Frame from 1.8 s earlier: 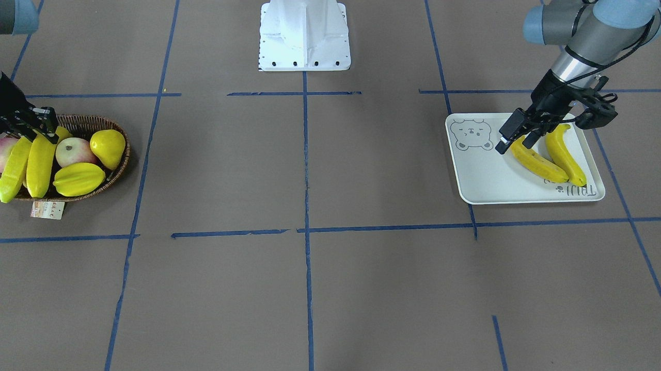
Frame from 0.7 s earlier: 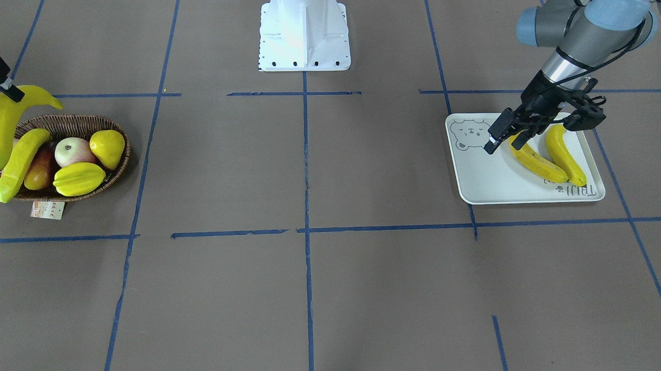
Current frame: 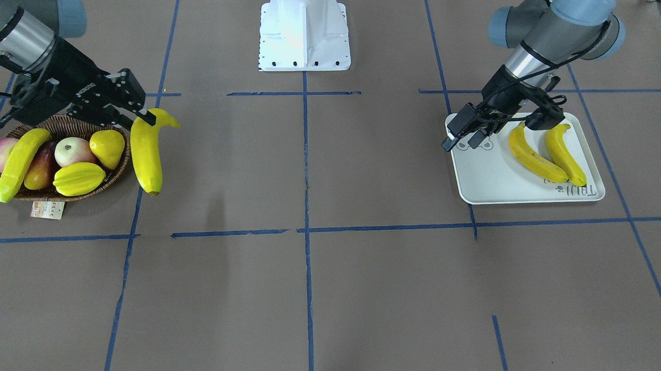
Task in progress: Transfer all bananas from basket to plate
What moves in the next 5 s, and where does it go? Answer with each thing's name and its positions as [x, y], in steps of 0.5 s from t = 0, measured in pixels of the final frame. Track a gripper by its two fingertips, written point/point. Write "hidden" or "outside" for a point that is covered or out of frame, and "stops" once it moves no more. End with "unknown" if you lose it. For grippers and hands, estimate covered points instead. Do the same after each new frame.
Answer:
yellow banana: [147, 149] [232, 131] [297, 113] [314, 100] [318, 96] [321, 93] [327, 92] [376, 113] [425, 134] [466, 151] [487, 156]
robot's left gripper: [471, 146]/[447, 149] [417, 130]/[394, 127] [385, 119]/[360, 110] [355, 103]/[329, 90] [335, 95]/[309, 81] [332, 99]/[306, 86] [321, 98]/[309, 93] [327, 103]/[316, 98] [401, 144]/[389, 143] [475, 158]/[463, 160] [507, 157]/[495, 160]
robot's right gripper: [151, 123]/[137, 131] [245, 110]/[230, 120] [303, 85]/[289, 95] [315, 73]/[302, 85] [318, 67]/[305, 79] [321, 61]/[307, 73] [322, 60]/[309, 73] [327, 43]/[296, 72] [315, 44]/[283, 73] [307, 50]/[274, 78] [305, 51]/[272, 77]

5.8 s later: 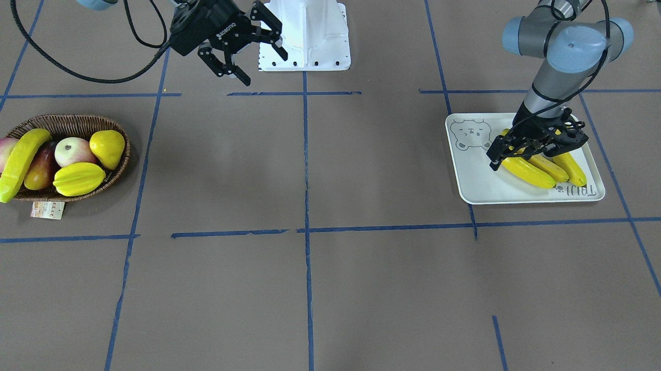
greenish-yellow banana: [19, 163] [19, 163] [19, 163] [19, 163] [19, 163] [18, 163] [17, 164] [17, 166] [11, 158] [3, 147] [37, 132]
robot's left gripper: [525, 158]/[495, 168] [485, 142]/[456, 148] [465, 137]/[437, 143] [454, 130]/[426, 134] [437, 124]/[409, 128] [432, 123]/[405, 127] stops
robot's right gripper: [287, 59]/[252, 83] [185, 94]/[148, 103] [100, 119]/[57, 118] [65, 138]/[18, 130] [47, 152]/[1, 140] [42, 154]/outside [44, 154]/[3, 143] [38, 152]/[10, 145] [32, 150]/[14, 146] [21, 132]/[2, 129] [24, 105]/[5, 107]

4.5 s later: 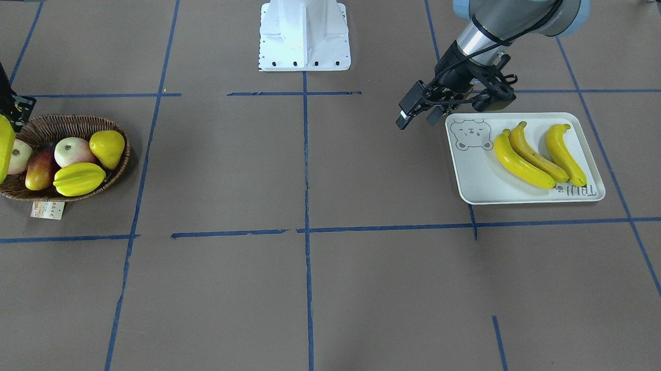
greenish-yellow banana: [3, 146] [38, 132] [106, 119] [248, 109] [283, 95] [307, 81] [322, 82] [333, 92] [344, 101] [389, 119] [455, 143]
robot's left gripper: [429, 123]/[401, 126] [428, 122]/[400, 126] [418, 119]/[389, 121] [385, 107]/[362, 105] [351, 97]/[327, 93] [331, 88]/[306, 83] [323, 82]/[302, 77] [316, 82]/[307, 79] [328, 95]/[319, 93] [391, 137]/[381, 140] [463, 155]/[454, 160]
robot's right gripper: [21, 131]/[2, 128] [25, 104]/[6, 106] [109, 98]/[94, 106] [253, 89]/[240, 98] [305, 64]/[293, 73] [317, 51]/[305, 62] [318, 50]/[306, 60] [321, 43]/[300, 61] [320, 32]/[289, 60] [292, 50]/[260, 75] [276, 61]/[244, 83]

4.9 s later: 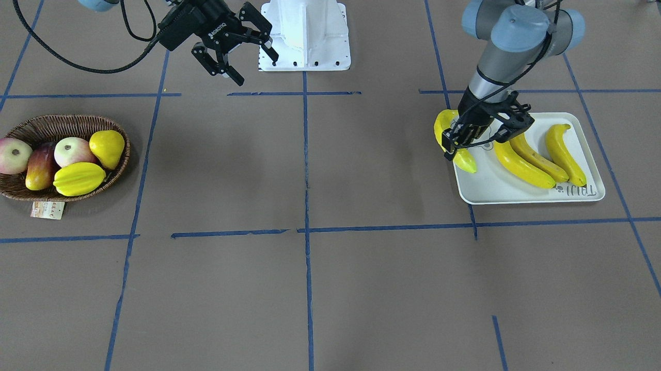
greenish-yellow banana: [452, 141] [469, 155] [477, 161] [479, 160] stops
robot's left gripper: [456, 152]/[446, 157] [485, 163]/[476, 168] [499, 159]/[478, 172] [543, 161]/[510, 172] [660, 165]/[613, 171] outside outside outside outside stops
robot's right gripper: [277, 61]/[245, 83] [274, 60]/[242, 82] [257, 70]/[225, 90] [180, 114]/[140, 124] [58, 143]/[6, 155] outside outside outside outside outside outside

